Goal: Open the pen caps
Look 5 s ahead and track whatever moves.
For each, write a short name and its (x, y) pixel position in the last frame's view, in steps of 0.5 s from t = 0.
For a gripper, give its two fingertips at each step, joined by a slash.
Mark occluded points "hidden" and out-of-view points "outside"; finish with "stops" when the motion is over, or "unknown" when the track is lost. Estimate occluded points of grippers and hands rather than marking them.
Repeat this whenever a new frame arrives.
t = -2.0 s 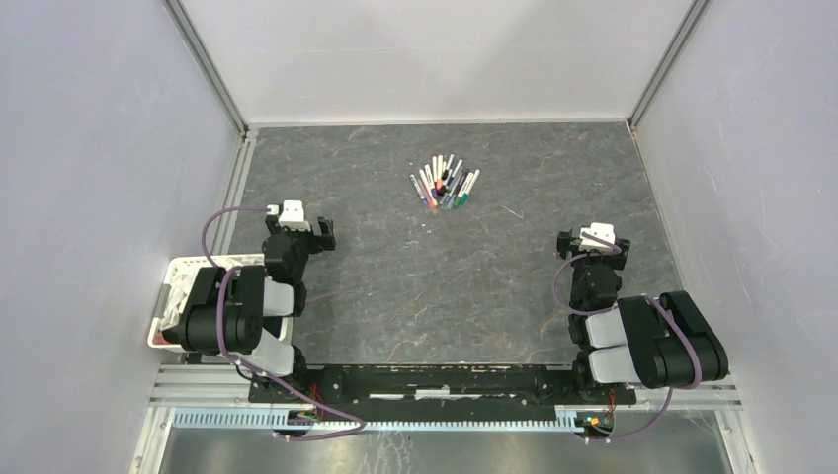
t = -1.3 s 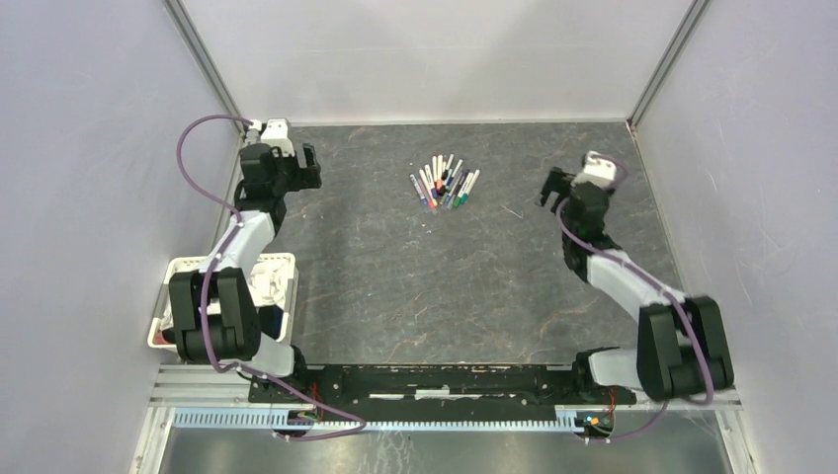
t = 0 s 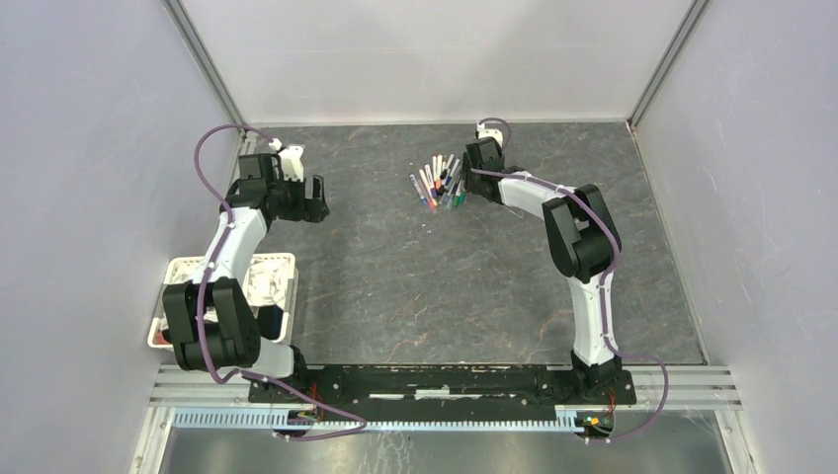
white marker with teal end: (467, 185) (467, 185) (472, 183) (477, 185) (458, 195) (409, 196) (386, 190) (380, 192) (379, 191) (379, 193) (377, 218)
teal cap: (462, 200) (462, 200) (469, 199) (478, 203) (460, 215) (409, 223) (386, 220) (381, 223) (378, 222) (371, 220) hidden
robot's left gripper: (296, 207)/(327, 211) (299, 210)/(329, 215) (299, 210)/(330, 215) (300, 210)/(331, 217) (317, 211)/(344, 222) (350, 211)/(371, 226) (365, 214)/(381, 233) (372, 219)/(384, 237) (372, 214)/(383, 230) (377, 222)/(378, 224) (365, 236)/(366, 238)
robot's right gripper: (469, 184)/(488, 184) (467, 176)/(483, 177) (470, 182)/(483, 183) (479, 182)/(479, 182) (480, 190)/(480, 190) (405, 200)/(405, 200) (386, 191)/(386, 191) (381, 194)/(381, 194) (378, 196)/(378, 196) (378, 197)/(378, 197) (391, 196)/(402, 194)

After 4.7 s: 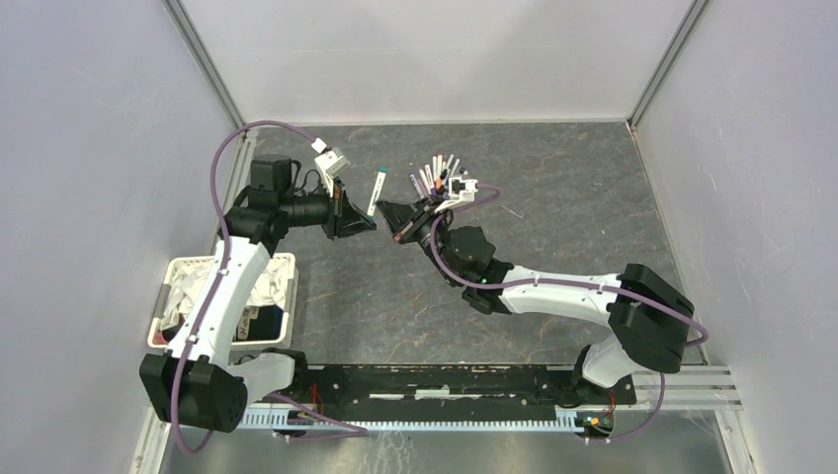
white marker with teal end: (376, 194) (378, 239) (375, 267) (378, 271) hidden (384, 283) (385, 279) (384, 283) (394, 291) (432, 306) (475, 294)
teal cap: (369, 221) hidden hidden hidden hidden (360, 287) (361, 278) (359, 283) hidden hidden hidden
robot's left gripper: (374, 223)/(376, 225) (363, 257)/(364, 260) (358, 275)/(358, 278) (355, 274)/(355, 277) (350, 268)/(349, 271) (353, 265)/(350, 288) (365, 277)/(363, 296) (364, 286)/(363, 289) (359, 287)/(358, 291) (360, 280)/(359, 283) (361, 265)/(361, 268)
robot's right gripper: (378, 200)/(378, 200) (392, 208)/(407, 201) (392, 256)/(404, 241) (373, 268)/(382, 258) (368, 281)/(372, 278) (376, 290)/(377, 288) (387, 291)/(387, 289) (382, 295)/(383, 286) (366, 290)/(366, 287) (395, 291)/(395, 291) (457, 288)/(457, 288)

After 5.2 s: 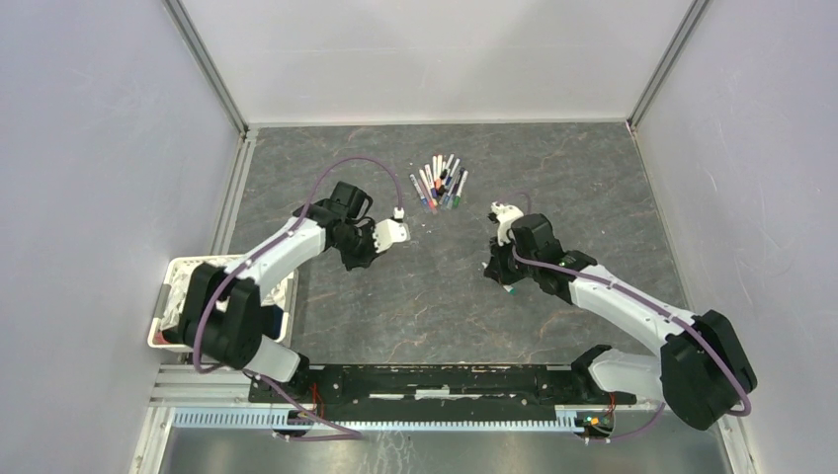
white marker with teal end: (498, 278) (516, 275) (515, 274) (515, 274) (515, 274) (515, 274) (515, 274) (515, 274) (515, 274) (515, 274) hidden
white marker with green end: (461, 186) (461, 186) (461, 186) (461, 186) (461, 186) (461, 186) (461, 186) (461, 186) hidden (478, 196) (436, 202)
green cap: (456, 202) (456, 202) (456, 202) (456, 202) (456, 202) (456, 202) (456, 202) (456, 202) (464, 204) (476, 214) (439, 228)
robot's left gripper: (367, 261)/(368, 264) (368, 252)/(370, 254) (359, 247)/(376, 271) (350, 209)/(372, 232) (336, 197)/(361, 217) (340, 205)/(364, 225) (339, 212)/(362, 233) (338, 216)/(361, 237) (338, 215)/(361, 237) (337, 213)/(361, 235) (356, 214)/(376, 234)
robot's right gripper: (488, 271)/(488, 271) (512, 266)/(513, 266) (513, 263)/(514, 263) (508, 262)/(515, 261) (498, 242)/(513, 240) (459, 185)/(472, 183) (462, 179)/(472, 178) (461, 183)/(471, 182) (467, 185)/(474, 185) (483, 204)/(483, 204) (441, 198)/(441, 198)

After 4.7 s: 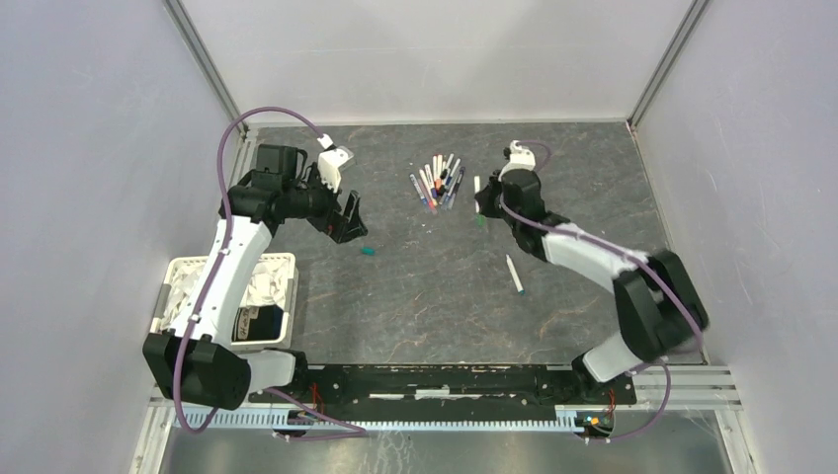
white marker with green end: (478, 196) (424, 203) (396, 205) (380, 208) (374, 216) (357, 254) (349, 277) (349, 283) (353, 284) (361, 285) (368, 286)
green cap: (479, 220) (426, 230) (398, 234) (380, 237) hidden hidden hidden hidden hidden hidden hidden
robot's left gripper: (342, 210)/(366, 230) (371, 226)/(384, 248) (382, 230)/(391, 253) (386, 240)/(389, 246) (375, 239)/(377, 242) (339, 265)/(339, 268) (329, 265)/(328, 269) (328, 267)/(327, 270) (337, 259)/(331, 288) (347, 271)/(341, 300) (347, 276)/(344, 289)
robot's right gripper: (479, 195)/(479, 195) (415, 201)/(415, 201) (387, 202)/(387, 202) (380, 207)/(380, 207) (387, 206)/(394, 204) (372, 199)/(385, 194) (354, 269)/(365, 263) (343, 289)/(352, 284) (353, 287)/(353, 287) (369, 292)/(369, 292) (369, 293)/(369, 293)

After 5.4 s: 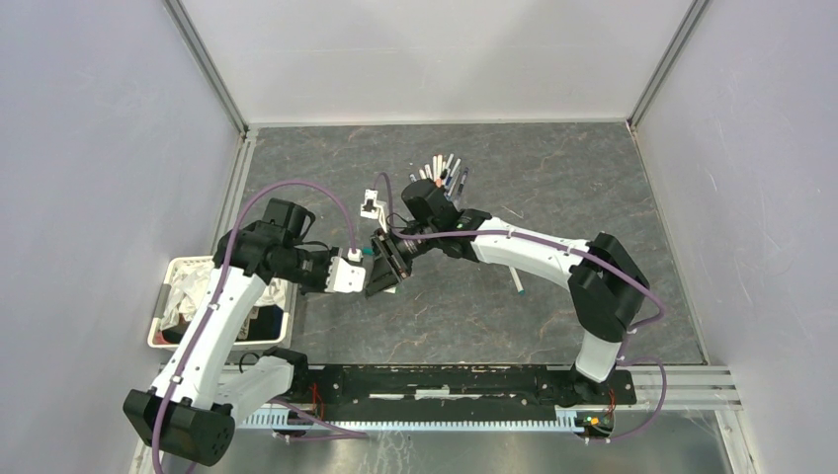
white marker with green end: (375, 287) (376, 285) (423, 301) (505, 254) (520, 261) (524, 270) stops
dark purple pen: (461, 185) (461, 185) (461, 185) (461, 185) (461, 185) (461, 185) (461, 185) (461, 185) (462, 185) (462, 186) (464, 203)
translucent pen cap: (456, 204) (456, 204) hidden (456, 204) (456, 204) (456, 204) (456, 204) (456, 204) (459, 204) (462, 204) (469, 220)
robot's left gripper: (348, 282)/(347, 284) (348, 281)/(348, 283) (337, 263)/(336, 265) (355, 265)/(355, 267) (367, 267)/(368, 269) (367, 262)/(370, 276) (357, 184)/(374, 216) (338, 186)/(360, 214) (338, 194)/(360, 223) stops
robot's right gripper: (365, 294)/(368, 289) (361, 293)/(361, 292) (413, 308)/(414, 307) (494, 254)/(496, 253) (524, 265)/(526, 265) (520, 262)/(528, 261) (503, 211)/(517, 210) (462, 181)/(475, 181) (457, 180)/(467, 180) (463, 186)/(467, 186) (480, 202)/(480, 202)

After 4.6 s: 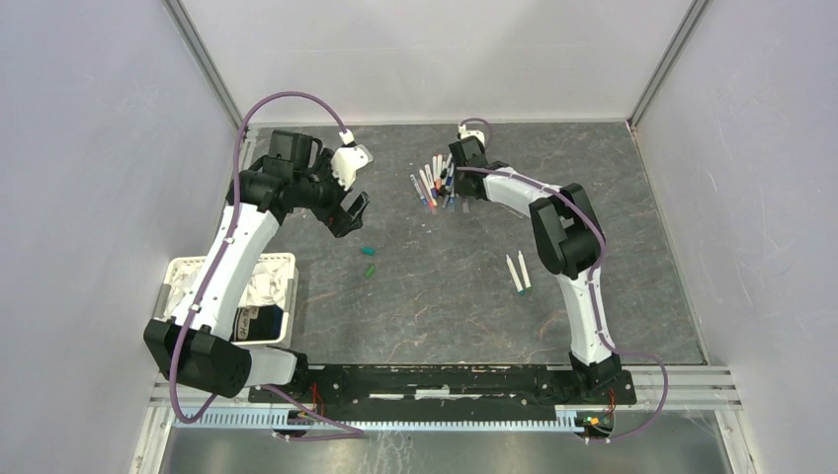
dark purple pen: (463, 187) (465, 209) (441, 213) (411, 213) (396, 210) (397, 211) (392, 240) (378, 270) (378, 275) (387, 276) (444, 293)
translucent pen cap: (465, 207) (470, 225) (446, 238) (414, 248) (395, 244) (390, 238) hidden hidden hidden hidden hidden
robot's left gripper: (339, 195)/(361, 223) (348, 204)/(367, 234) (366, 221)/(376, 254) (381, 223)/(392, 253) (396, 232)/(403, 257) (398, 246)/(399, 246) (365, 259)/(365, 260) (352, 275)/(352, 276) (348, 276)/(348, 277) (350, 276)/(350, 276) (342, 260)/(342, 261)
robot's right gripper: (467, 188)/(467, 188) (470, 204)/(470, 204) (431, 238)/(431, 238) (412, 221)/(412, 221) (393, 212)/(393, 212) (399, 214)/(399, 214) (420, 178)/(440, 172) (384, 258)/(396, 252) (365, 281)/(373, 275) (375, 281)/(375, 281) (431, 296)/(431, 296)

